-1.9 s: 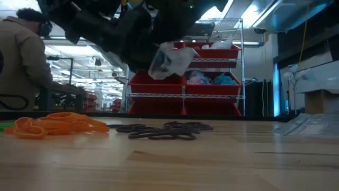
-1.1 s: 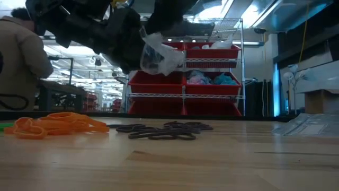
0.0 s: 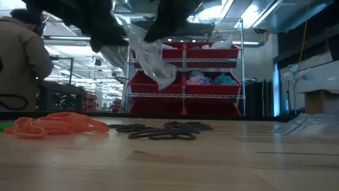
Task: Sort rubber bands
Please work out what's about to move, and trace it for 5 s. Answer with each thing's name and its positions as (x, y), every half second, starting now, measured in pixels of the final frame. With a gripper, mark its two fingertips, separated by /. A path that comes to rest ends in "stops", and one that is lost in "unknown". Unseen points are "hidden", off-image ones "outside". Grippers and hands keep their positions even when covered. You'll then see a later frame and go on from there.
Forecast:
clear plastic zip bag: (150, 57) (152, 53) (153, 52) (158, 50) (157, 54) (142, 79) (136, 90) (138, 88) (144, 83) (136, 82) (125, 86)
robot's left gripper: (129, 45)/(130, 37) (133, 48)/(136, 36) (134, 47)/(136, 34) (136, 55)/(139, 42) (141, 63)/(141, 62) (123, 55)/(123, 55) (123, 55)/(124, 52) (128, 71)/(132, 58) (128, 85)/(132, 76) (123, 78)/(123, 78) (124, 63)/(124, 63)
robot's right gripper: (144, 42)/(144, 42) (142, 40)/(142, 40) (142, 41)/(142, 41) (142, 41)/(142, 41) (143, 41)/(143, 41) (138, 59)/(138, 59) (138, 67)/(138, 67) stops

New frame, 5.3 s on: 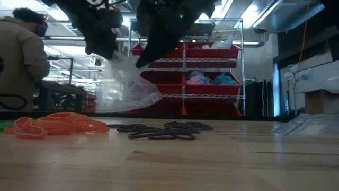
clear plastic zip bag: (126, 87) (127, 86) (126, 85) (124, 81) (118, 93) (117, 93) (119, 93) (120, 91) (119, 90) (119, 89) (121, 86)
robot's left gripper: (122, 65)/(122, 65) (123, 66)/(123, 66) (128, 57)/(128, 57) (126, 54)/(126, 54) (121, 66)/(121, 66) (122, 67)/(122, 67) (121, 67)/(121, 67) (121, 68)/(121, 68) (122, 67)/(122, 67) stops
robot's right gripper: (137, 66)/(137, 66) (139, 64)/(139, 64) (131, 87)/(131, 87) (130, 85)/(130, 85) (128, 87)/(128, 87) (127, 92)/(127, 92) (126, 81)/(128, 82) (125, 56)/(127, 56) (171, 76)/(169, 78) (202, 125)/(200, 123) (198, 122)/(198, 122)

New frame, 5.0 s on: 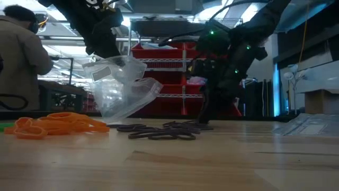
clear plastic zip bag: (121, 86) (122, 85) (126, 83) (126, 83) (126, 83) (128, 82) stops
black rubber band: (194, 124) (179, 67) (149, 22) (141, 22) (141, 38) (134, 52) (132, 59) (127, 90) (122, 98) stops
robot's left gripper: (123, 66)/(123, 66) (124, 65)/(124, 65) (127, 62)/(127, 62) (127, 63)/(127, 63) (127, 63)/(127, 63) (129, 61)/(129, 61) stops
robot's right gripper: (198, 122)/(198, 122) (172, 60)/(172, 60) (146, 11)/(146, 11) (133, 8)/(133, 8) (133, 27)/(133, 27) (128, 44)/(128, 44) (128, 45)/(128, 45) (128, 30)/(131, 34) (162, 38)/(161, 41) (197, 109)/(195, 109) (194, 128)/(194, 127)

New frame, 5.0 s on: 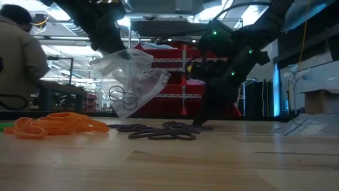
black rubber band: (184, 125) (186, 124) (186, 64) (169, 18) (154, 18) (138, 19) (144, 30) (146, 39) (141, 22) (145, 10) (145, 21)
robot's right gripper: (194, 128)/(194, 127) (200, 128)/(200, 128) (183, 55)/(183, 55) (164, 4)/(164, 4) outside (136, 2)/(136, 2) (140, 16)/(140, 16) (143, 25)/(143, 25) (137, 4)/(137, 4) outside (137, 2)/(137, 2)

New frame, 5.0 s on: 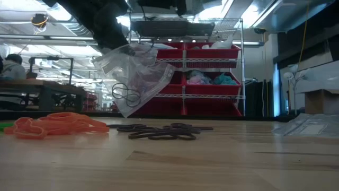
black rubber band: (145, 21) (142, 33) (142, 44) (140, 57) (135, 73) (130, 89) (130, 89) (129, 90) (129, 92) stops
black rubber band: (198, 128) (198, 128) (198, 128) (198, 128) (198, 128) (198, 128) (198, 128) (197, 128) (174, 65) (154, 18) (141, 34)
robot's right gripper: (137, 2)/(137, 2) (137, 15)/(137, 15) (140, 30)/(140, 30) (150, 18)/(149, 23) (186, 33)/(184, 38) (199, 81)/(196, 85) (179, 129)/(175, 126) (186, 126)/(186, 126) (169, 30)/(169, 30) outside (141, 13)/(141, 13)

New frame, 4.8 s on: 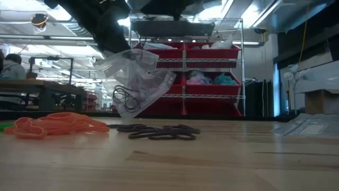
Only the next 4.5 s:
black rubber band: (127, 99) (131, 97) (131, 95) (130, 95) (130, 95) (131, 95) (132, 94) (127, 98) stops
black rubber band: (128, 94) (132, 91) (131, 91) (131, 90) (131, 90) (132, 90) (133, 89) (129, 93) stops
black rubber band: (145, 30) (135, 42) (135, 49) (140, 39) (138, 47) (135, 57) (133, 70) (130, 83) stops
robot's right gripper: (142, 12)/(142, 12) (138, 24)/(138, 24) (139, 32)/(139, 32) (140, 18)/(140, 18) (148, 35)/(148, 35) (141, 33)/(141, 33) (135, 35)/(138, 39) (167, 29)/(166, 34) (178, 101)/(173, 100) (172, 130)/(168, 129)

